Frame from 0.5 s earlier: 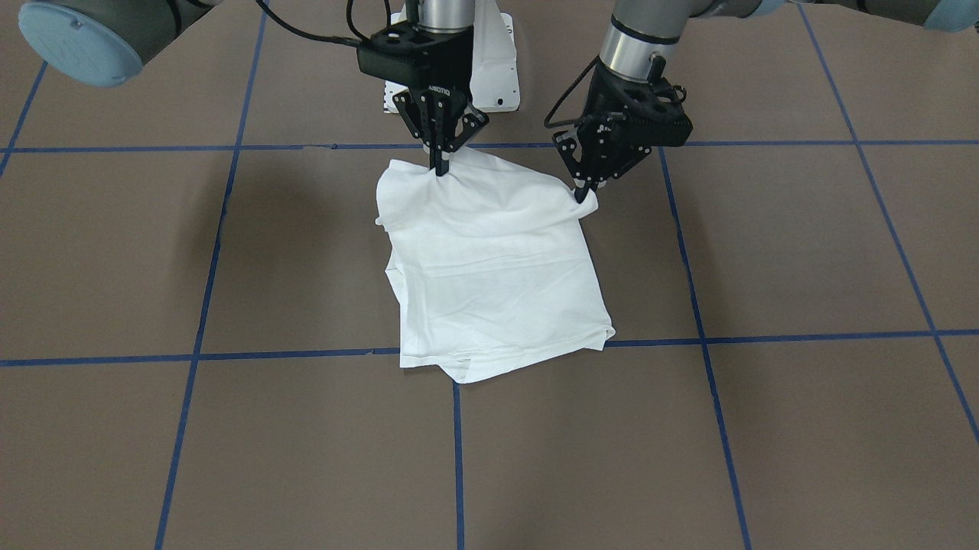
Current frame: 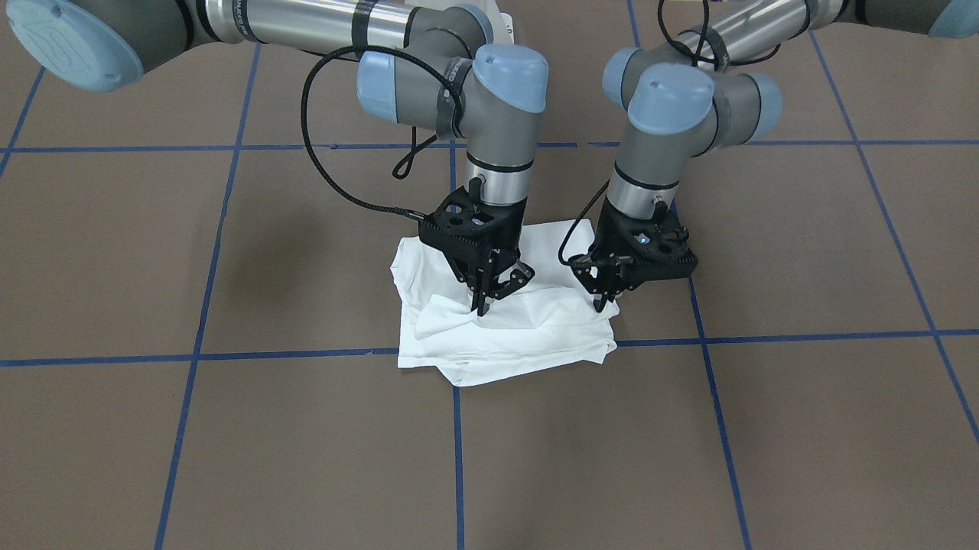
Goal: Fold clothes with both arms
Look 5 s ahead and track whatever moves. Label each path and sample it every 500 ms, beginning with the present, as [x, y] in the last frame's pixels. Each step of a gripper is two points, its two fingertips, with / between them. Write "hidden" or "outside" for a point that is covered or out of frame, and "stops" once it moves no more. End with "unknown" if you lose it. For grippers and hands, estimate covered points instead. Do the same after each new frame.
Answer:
robot's left gripper: [603, 308]/[600, 308] [606, 339]/[601, 339] [648, 352]/[605, 350] [695, 358]/[635, 351] [698, 358]/[638, 351] [692, 355]/[633, 349] [622, 326]/[567, 321] [598, 357]/[545, 359] [647, 403]/[593, 414] [655, 405]/[598, 413] [721, 348]/[655, 343]
robot's right gripper: [481, 311]/[478, 310] [469, 335]/[465, 334] [485, 339]/[455, 327] [502, 321]/[449, 303] [456, 363]/[404, 343] [374, 434]/[317, 409] [381, 428]/[318, 408] [382, 422]/[318, 404] [375, 420]/[313, 402] [381, 405]/[318, 390] [328, 368]/[260, 364]

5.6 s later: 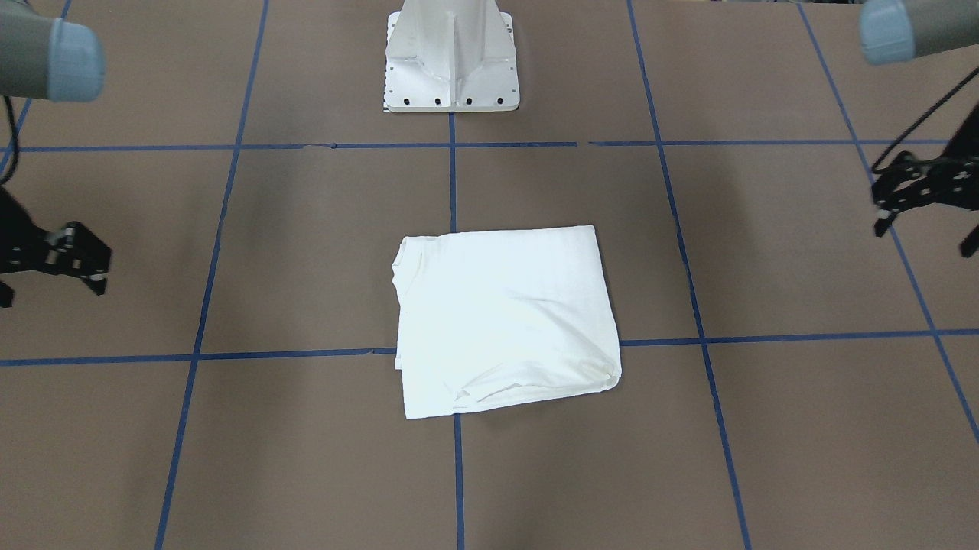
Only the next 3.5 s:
robot's left gripper: [957, 254]/[879, 235] outside outside outside outside outside outside outside
robot's right gripper: [105, 290]/[20, 302] outside outside stops

